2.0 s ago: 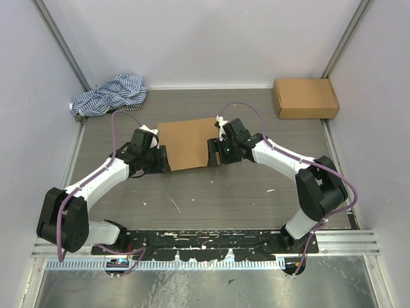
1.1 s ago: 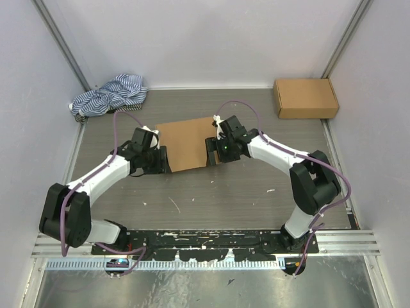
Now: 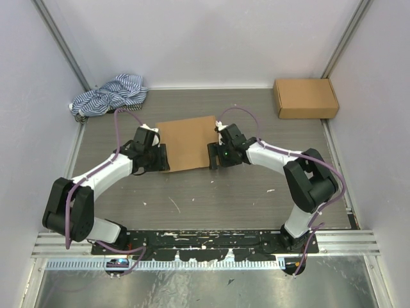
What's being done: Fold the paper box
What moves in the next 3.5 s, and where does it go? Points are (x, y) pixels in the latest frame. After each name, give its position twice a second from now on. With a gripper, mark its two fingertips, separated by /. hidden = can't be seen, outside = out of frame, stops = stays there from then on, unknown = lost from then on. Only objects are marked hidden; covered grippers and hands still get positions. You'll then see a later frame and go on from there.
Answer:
brown cardboard box: (188, 144) (189, 143) (189, 143) (189, 143) (190, 148) (193, 153) (199, 154) (202, 156)
robot's left gripper: (159, 168)/(169, 168) (155, 171)/(165, 170) (165, 164)/(165, 164) (170, 176)/(170, 176) (170, 169)/(170, 169) (172, 174)/(172, 174) (202, 172)/(202, 172) (193, 167)/(199, 168)
robot's right gripper: (211, 168)/(226, 164) (212, 165)/(228, 162) (211, 125)/(211, 125) (199, 109)/(201, 109) (196, 131)/(198, 130) (199, 141)/(200, 141) (193, 130)/(196, 129) (210, 128)/(218, 126)

